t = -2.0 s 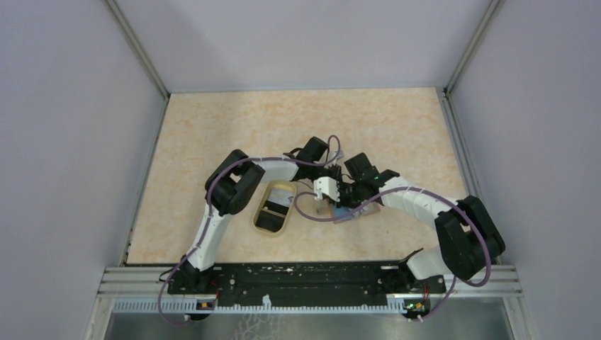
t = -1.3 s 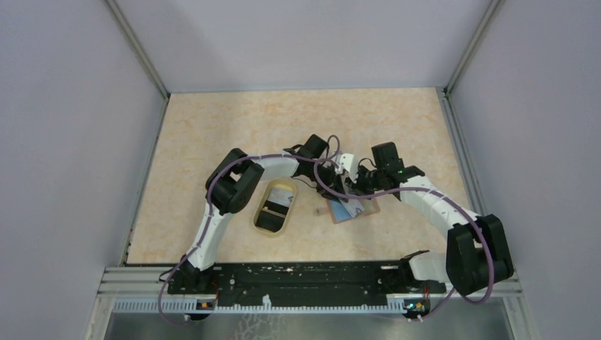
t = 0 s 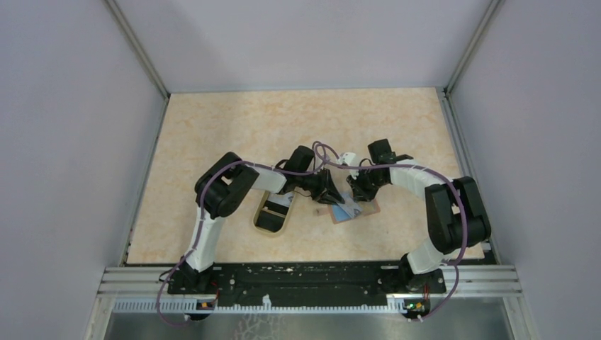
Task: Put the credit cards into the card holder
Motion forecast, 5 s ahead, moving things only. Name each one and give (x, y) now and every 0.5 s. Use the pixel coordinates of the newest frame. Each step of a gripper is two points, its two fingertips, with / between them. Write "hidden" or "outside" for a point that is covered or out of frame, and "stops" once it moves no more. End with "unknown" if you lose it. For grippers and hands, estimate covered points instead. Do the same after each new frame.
silver credit card: (351, 205) (352, 205) (353, 204) (353, 204) (355, 203) (357, 203) (359, 202) (362, 201) stops
robot's left gripper: (342, 203)/(343, 202) (344, 200)/(344, 200) (347, 201)/(347, 201) (348, 200)/(348, 200) (349, 198)/(349, 198) (349, 198)/(349, 198) (349, 198)/(349, 198) (348, 198)/(350, 197) (348, 197)/(351, 196) (348, 195)/(351, 193) (343, 186)/(348, 184)
robot's right gripper: (354, 200)/(355, 199) (355, 192)/(356, 192) (364, 184)/(364, 184) (366, 184)/(367, 184) (362, 185)/(362, 185) (336, 211)/(336, 211) (341, 205)/(341, 205) (347, 202)/(347, 201) (353, 200)/(353, 200) (358, 201)/(358, 200) (354, 189)/(355, 183)

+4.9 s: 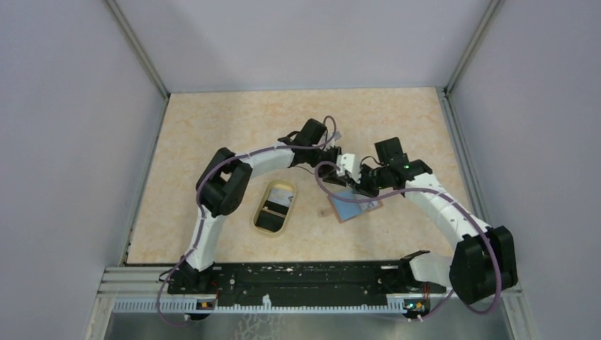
robot's left gripper: (346, 185)/(351, 183) (318, 204)/(323, 208) (308, 221)/(317, 225) (319, 218)/(331, 220) (327, 213)/(328, 213) (341, 203)/(341, 203) (362, 200)/(364, 201) (359, 197)/(364, 197) (357, 196)/(363, 195) (355, 189)/(362, 187) (334, 190)/(341, 190)
robot's right gripper: (353, 191)/(353, 189) (353, 183)/(359, 171) (368, 192)/(379, 183) (368, 201)/(377, 194) (368, 201)/(375, 196) (363, 202)/(368, 199) (362, 199)/(368, 196) (371, 185)/(372, 184) (357, 208)/(357, 207) stops

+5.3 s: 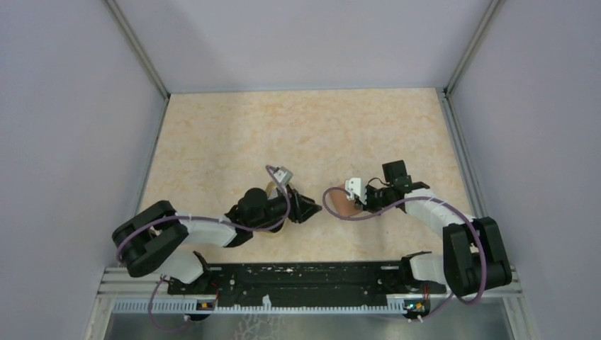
brown card holder with blue sleeves: (346, 203) (345, 202) (345, 201) (345, 198) (346, 196) (347, 207) (347, 210) (345, 213) (345, 218) (344, 222) (344, 225)
robot's left gripper: (315, 201)/(322, 207) (332, 210)/(336, 238) (345, 204)/(341, 225) (345, 204)/(339, 216) (342, 209)/(342, 209) (341, 218)/(341, 218) (335, 214)/(335, 214) (334, 210)/(334, 210) (334, 209)/(334, 212) (316, 209)/(320, 233) (333, 203)/(336, 231)
robot's right gripper: (355, 207)/(355, 207) (351, 205)/(351, 205) (351, 207)/(351, 207) (351, 208)/(351, 207) (352, 201)/(352, 200) (359, 188)/(362, 180) (358, 219)/(356, 190) (355, 227)/(351, 197) (349, 221)/(348, 212) (349, 212)/(348, 211) (351, 223)/(350, 222)

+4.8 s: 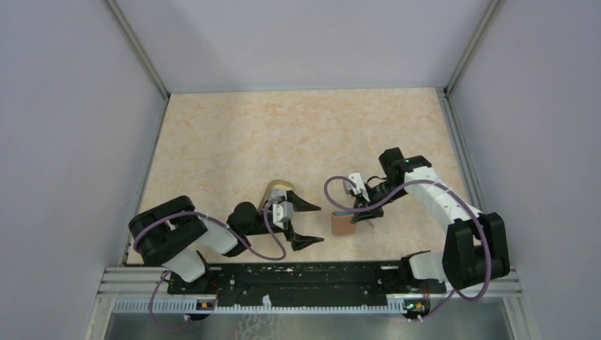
robot's left gripper: (321, 209)/(324, 237) (340, 207)/(342, 231) (342, 224)/(342, 225) (335, 222)/(335, 222) stops
robot's right gripper: (350, 219)/(350, 218) (351, 223)/(350, 222) (354, 226)/(350, 207) (354, 203)/(358, 182) (356, 207)/(359, 198) (352, 208)/(356, 201) (351, 208)/(354, 203) (351, 207)/(352, 204) (351, 206)/(352, 205) (351, 206)/(351, 205) (347, 207)/(347, 207)

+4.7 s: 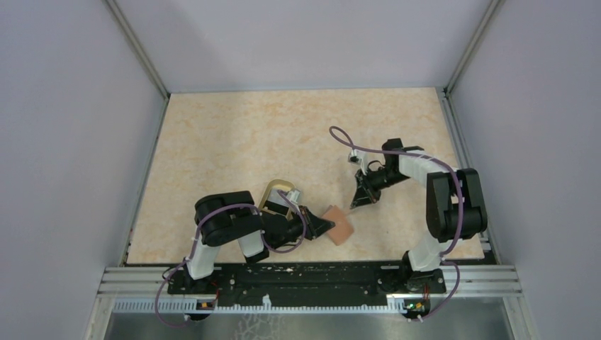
brown card holder with blue sleeves: (337, 224) (337, 220) (337, 216) stops
robot's left gripper: (333, 224)/(334, 224) (334, 217)/(335, 217) (334, 213)/(335, 213) stops
robot's right gripper: (351, 206)/(351, 206) (345, 209)/(345, 208) (343, 209)/(343, 209) (341, 209)/(341, 209) (341, 210)/(341, 210) (341, 211)/(341, 211) (340, 212)/(340, 212) (340, 213)/(340, 213) (344, 205)/(346, 197) (349, 207)/(353, 197) (345, 201)/(348, 196)

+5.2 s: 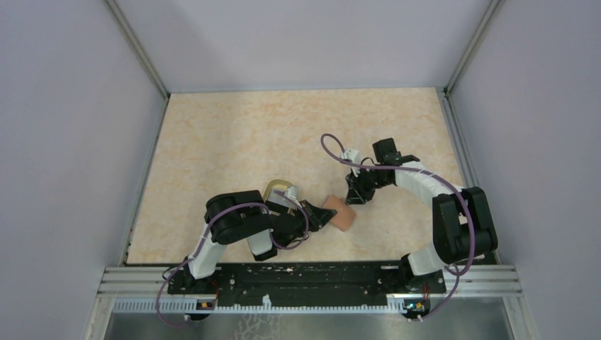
robot's right gripper: (346, 202)/(347, 199) (347, 199)/(349, 196) (348, 196)/(349, 195) (348, 197)/(349, 196) (348, 197)/(348, 196) (344, 206)/(344, 206) (343, 207)/(343, 207) (342, 209)/(342, 208) stops

